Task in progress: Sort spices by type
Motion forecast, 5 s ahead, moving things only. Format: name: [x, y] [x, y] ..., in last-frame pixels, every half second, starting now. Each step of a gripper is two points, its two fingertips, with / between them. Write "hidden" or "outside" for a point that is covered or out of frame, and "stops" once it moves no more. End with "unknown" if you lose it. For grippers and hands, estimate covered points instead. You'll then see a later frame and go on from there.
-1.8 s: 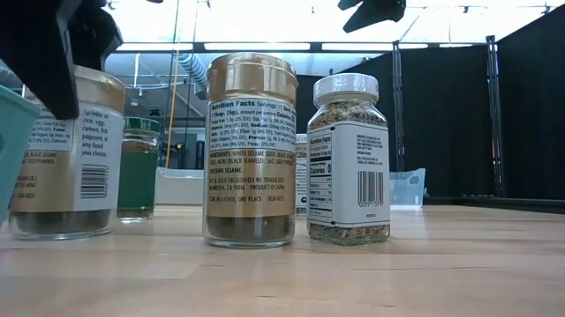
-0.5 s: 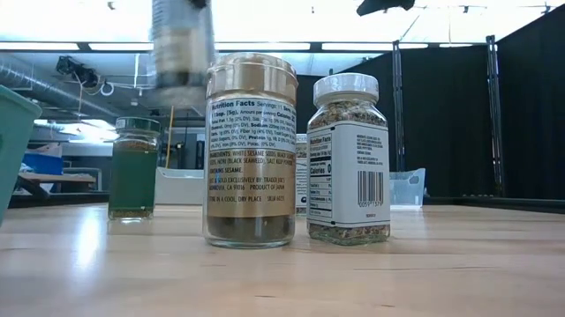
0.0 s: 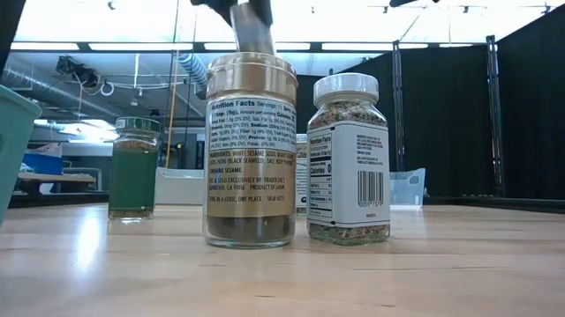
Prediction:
gold-lidded sesame seasoning jar: [254, 41] hidden [199, 125] [185, 150] [178, 173] [175, 177] stops
robot's left gripper: [247, 38]/[268, 27] [222, 87]/[240, 85] [202, 114]/[218, 114] [179, 144]/[195, 145] [174, 152]/[193, 155] [178, 147]/[196, 149] [207, 75]/[222, 67] outside outside stops
robot's right gripper: outside/[393, 7] [397, 3]/[398, 19] [380, 19]/[387, 33] [371, 35]/[380, 46] [369, 38]/[378, 49] [363, 33]/[372, 46] [337, 4]/[346, 23] [289, 75]/[299, 83] [282, 146]/[293, 146] [288, 186]/[297, 183] [293, 184]/[298, 183]

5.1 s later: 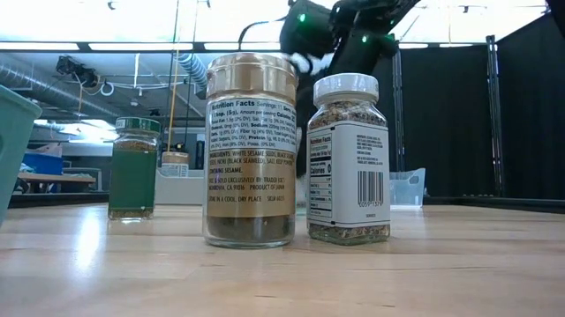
white-lidded spice jar: [312, 158] hidden hidden hidden [387, 173] [388, 180] stops
robot's right gripper: [295, 177]/[300, 177] [332, 109]/[341, 112] [377, 142]/[390, 142] [373, 169]/[387, 169] [377, 178]/[391, 178] [378, 178]/[395, 178] [376, 176]/[393, 176] [363, 149]/[379, 149] [319, 56]/[322, 70] [266, 68]/[267, 81] [235, 102]/[239, 119]

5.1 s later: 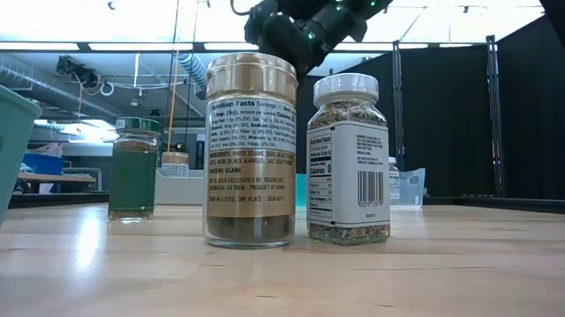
green-lidded spice jar: hidden hidden hidden hidden hidden hidden [307, 162] [311, 168] [314, 173] stops
robot's right gripper: [234, 101]/[239, 118] [242, 131]/[250, 145] [247, 151]/[256, 159] [249, 154]/[256, 158] [236, 121]/[246, 128] [261, 124]/[272, 129] [290, 138]/[304, 141] [304, 154]/[320, 158] [308, 158]/[324, 161] stops

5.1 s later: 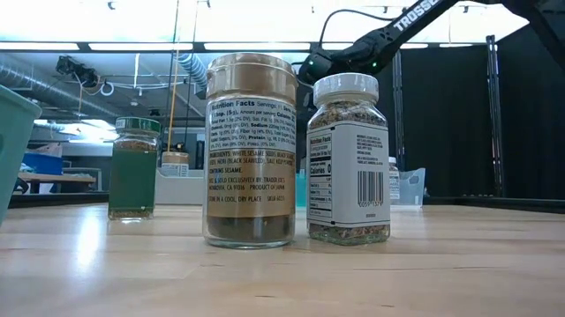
green-lidded spice jar: [312, 174] [302, 180] stops
robot's left gripper: outside outside outside outside [188, 1]/outside outside outside outside [260, 2]/outside [270, 83]/[254, 37] [269, 115]/[255, 88]
robot's right gripper: [304, 161]/[321, 164] [295, 171]/[313, 175] [295, 170]/[313, 173] [291, 144]/[312, 148] [313, 27]/[315, 51] [352, 19]/[343, 46] [416, 30]/[398, 57] [485, 23]/[443, 52] [495, 16]/[450, 45] [487, 8]/[446, 39] outside/[453, 31]

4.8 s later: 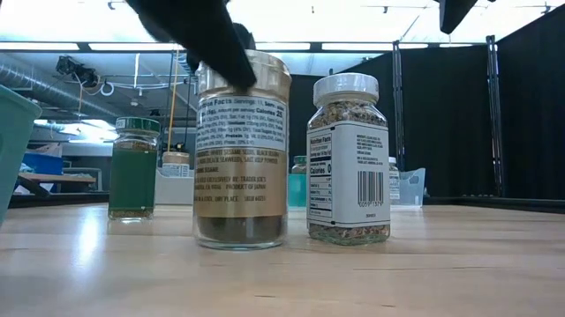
gold-lidded sesame seasoning jar: [242, 150] [241, 149] [239, 148] [245, 81] [236, 56] [229, 82] [223, 105] [219, 130] [214, 156] [212, 172] [212, 177]
robot's left gripper: [267, 115]/[250, 84] [268, 116]/[253, 89] [263, 115]/[253, 90] [258, 63]/[259, 26] [233, 41]/[249, 15] [224, 72]/[246, 61] [211, 89]/[236, 85] [206, 114]/[231, 112] [203, 139]/[228, 139] [199, 159]/[224, 159] [201, 164]/[226, 165]
robot's right gripper: outside/[450, 34] [488, 1]/[447, 32] [485, 3]/[447, 32] [479, 5]/[444, 33] [467, 10]/[436, 33] [453, 15]/[427, 34] [434, 23]/[416, 38] [423, 23]/[409, 38] stops

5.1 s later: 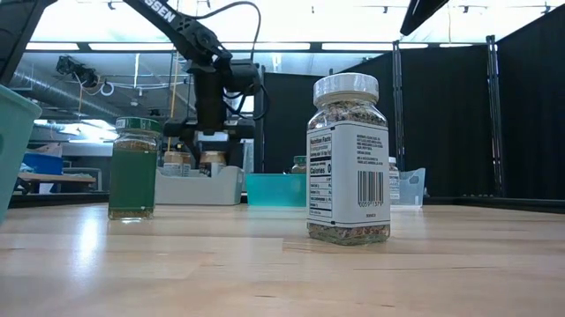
robot's left gripper: [201, 165]/[227, 165] [208, 157]/[235, 158] [225, 117]/[246, 120] [230, 5]/outside outside [169, 62]/[160, 41] [149, 95]/[138, 78] [143, 121]/[131, 110] [159, 121]/[149, 109] [161, 122]/[153, 112] [152, 143]/[144, 132]
robot's right gripper: [420, 20]/[407, 37] [421, 19]/[406, 37] [420, 19]/[407, 38] [424, 25]/[409, 42] [432, 44]/[415, 60] stops

